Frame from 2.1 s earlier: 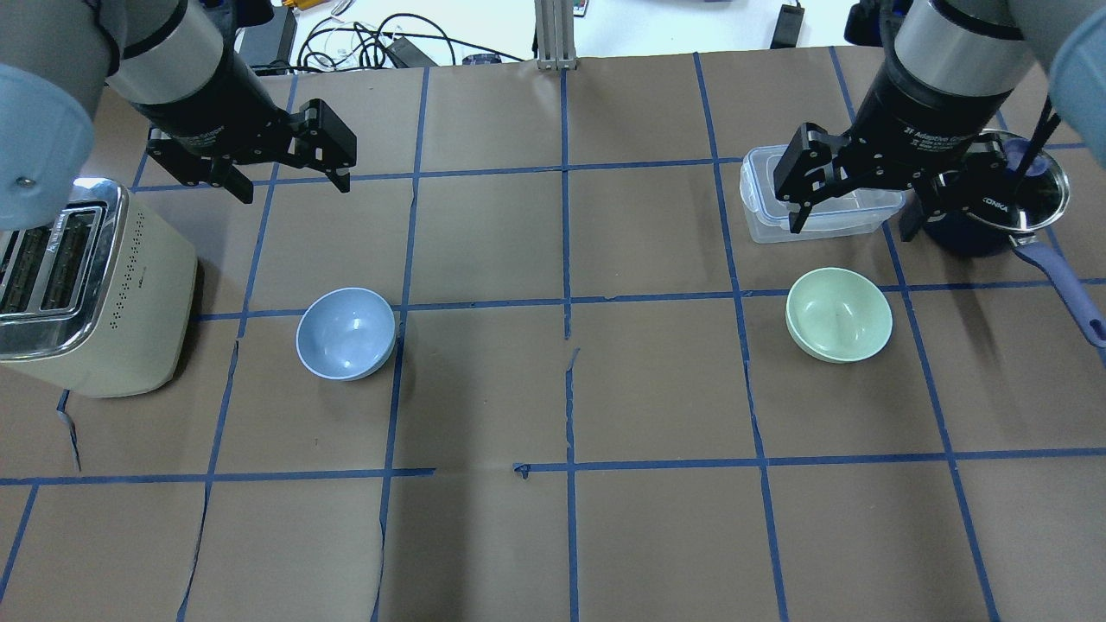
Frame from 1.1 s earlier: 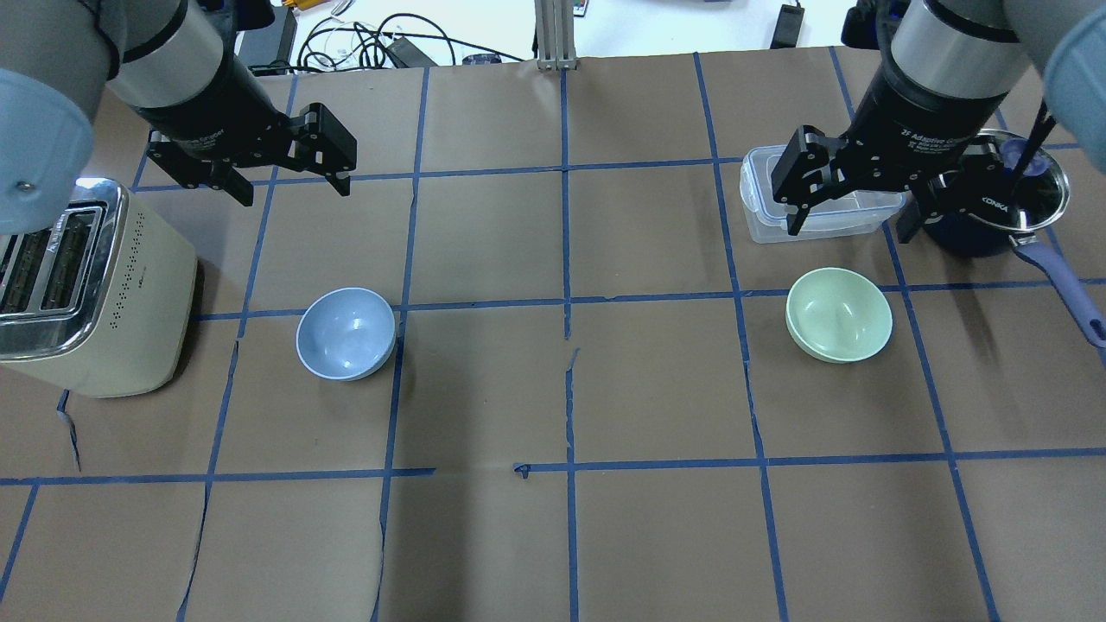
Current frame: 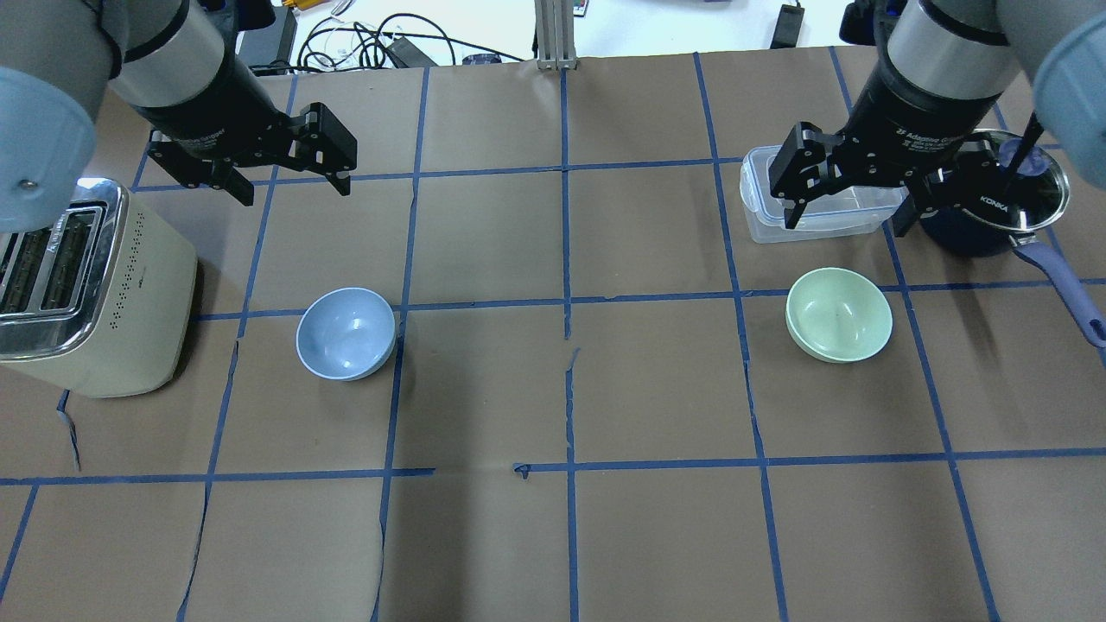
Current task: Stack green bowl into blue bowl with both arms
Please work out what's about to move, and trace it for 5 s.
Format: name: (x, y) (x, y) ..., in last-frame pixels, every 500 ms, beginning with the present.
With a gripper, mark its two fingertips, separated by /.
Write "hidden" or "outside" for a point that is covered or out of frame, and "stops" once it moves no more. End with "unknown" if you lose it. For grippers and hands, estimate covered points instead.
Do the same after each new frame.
blue bowl: (346, 333) (346, 333) (346, 333) (346, 333) (346, 333) (346, 333) (346, 333) (363, 318) (422, 299) (506, 281) (567, 267)
robot's left gripper: (251, 200)/(341, 190) (251, 200)/(340, 190) (248, 200)/(338, 190) (245, 201)/(334, 191) (238, 213)/(325, 205) (231, 289)/(301, 282) (271, 329)/(331, 324) (317, 341)/(347, 337) (375, 303)/(379, 303) (499, 293)/(502, 292) (529, 277)/(533, 276)
robot's right gripper: (792, 221)/(891, 229) (790, 225)/(888, 233) (791, 226)/(890, 234) (791, 226)/(889, 234) (789, 226)/(887, 234) (793, 231)/(890, 239) (869, 208)/(964, 219) (899, 224)/(982, 234) (866, 268)/(936, 272) (858, 302)/(922, 305) (846, 316)/(905, 320)

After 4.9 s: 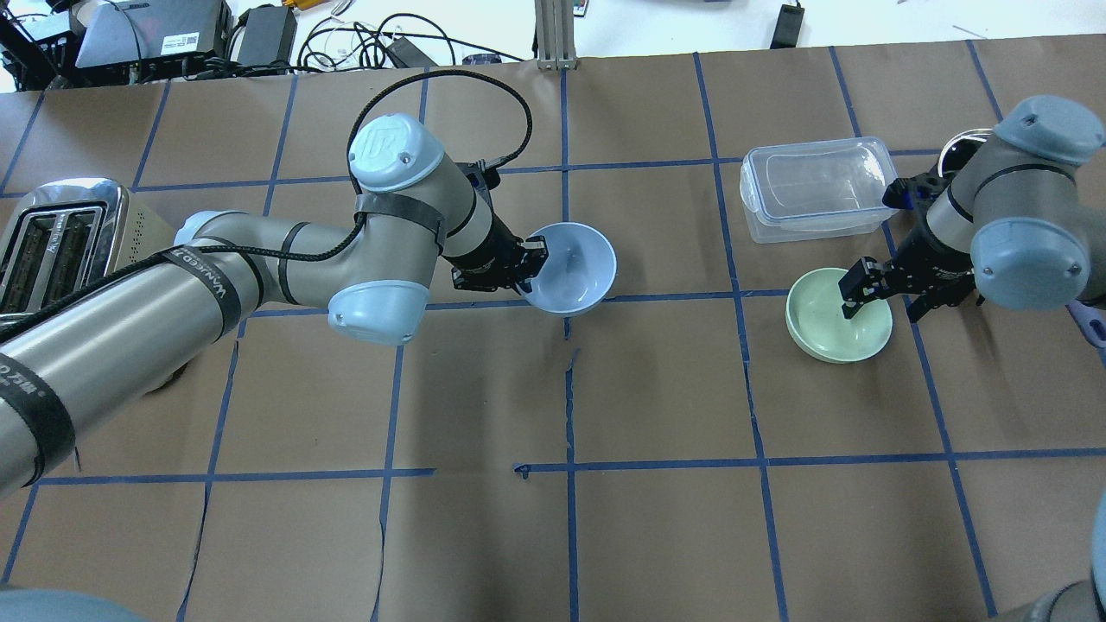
green bowl: (838, 314) (838, 314) (832, 300) (820, 276) (809, 251) (720, 230) (625, 218) (594, 225) (563, 232) (567, 264) (567, 263)
robot's left gripper: (528, 285)/(532, 284) (528, 274)/(532, 273) (531, 284)/(538, 281) (480, 266)/(530, 246) (360, 222)/(427, 217) (261, 178)/(345, 182) (241, 177)/(329, 180) (243, 190)/(332, 178) stops
robot's right gripper: (848, 312)/(909, 316) (844, 325)/(893, 329) (860, 335)/(869, 336) (872, 312)/(877, 312) (862, 272)/(866, 273) (751, 241)/(755, 243) (652, 245)/(655, 248) (613, 256)/(616, 258) (599, 261)/(603, 264) (595, 277)/(610, 285) (594, 226)/(645, 256)

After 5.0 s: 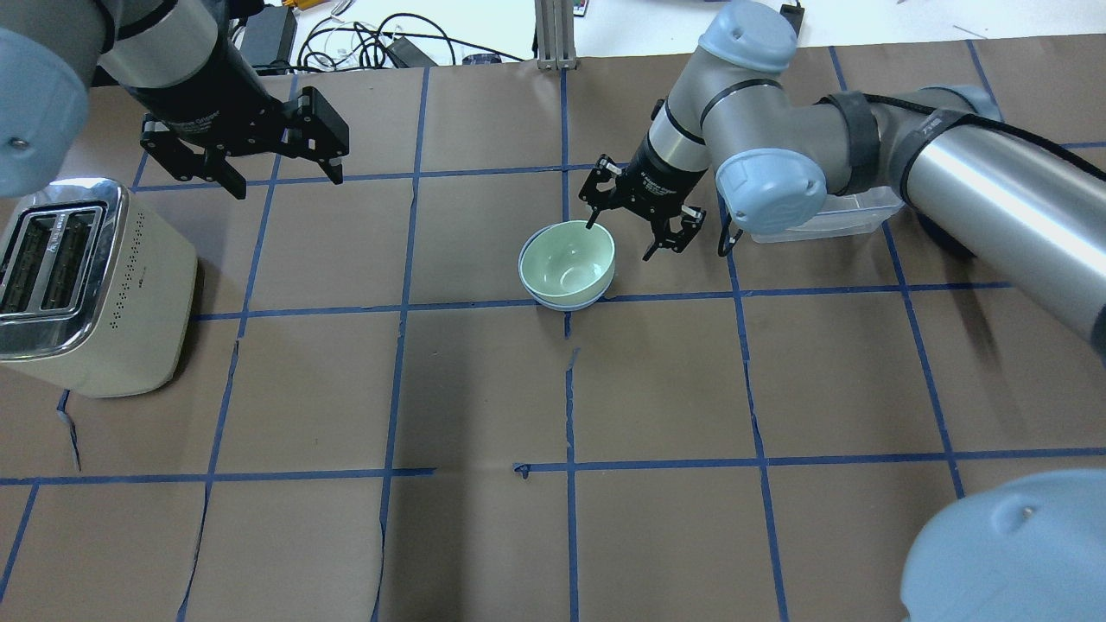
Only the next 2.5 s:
robot's right gripper: (594, 226)/(645, 256) (651, 180)/(720, 202) (761, 174)/(848, 181) (776, 181)/(867, 187) (784, 197)/(880, 204) (784, 195)/(880, 202)

